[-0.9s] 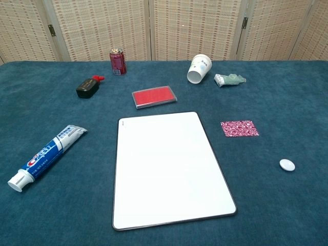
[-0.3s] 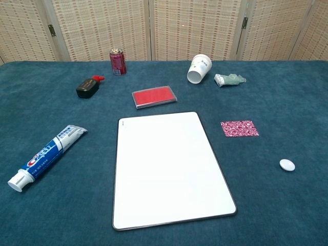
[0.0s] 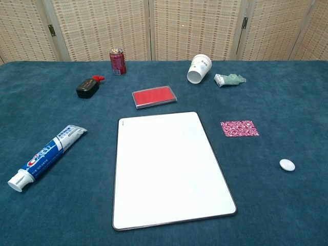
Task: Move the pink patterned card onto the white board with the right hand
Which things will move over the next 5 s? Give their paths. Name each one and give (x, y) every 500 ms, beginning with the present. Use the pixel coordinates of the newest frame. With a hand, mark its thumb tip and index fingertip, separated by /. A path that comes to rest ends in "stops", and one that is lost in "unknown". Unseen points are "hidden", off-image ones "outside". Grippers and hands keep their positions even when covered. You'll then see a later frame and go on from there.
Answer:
pink patterned card: (240, 129) (240, 129) (240, 129) (240, 129) (240, 129) (239, 128) (240, 128) (225, 127) (192, 138) (176, 149) (176, 150)
five-fingered robot hand: outside (301, 131)/(274, 92) (265, 137)/(246, 106) (258, 140)/(243, 115) (252, 138)/(240, 117) (248, 136)/(238, 118) (249, 137)/(239, 120) (236, 135)/(224, 118) (204, 146)/(189, 128) (208, 142)/(183, 109) (280, 151)/(257, 123)

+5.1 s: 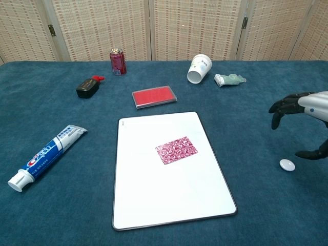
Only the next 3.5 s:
white round magnet: (287, 165) (287, 165) (287, 165) (286, 165) (285, 162) (225, 141) (186, 144) (179, 147)
five-fingered robot hand: (297, 154)/(274, 128) (307, 173)/(289, 152) (301, 175)/(285, 156) (291, 172)/(278, 156) (290, 168)/(279, 158) (230, 146)/(219, 137) (192, 146)/(177, 131) (187, 145)/(165, 119)

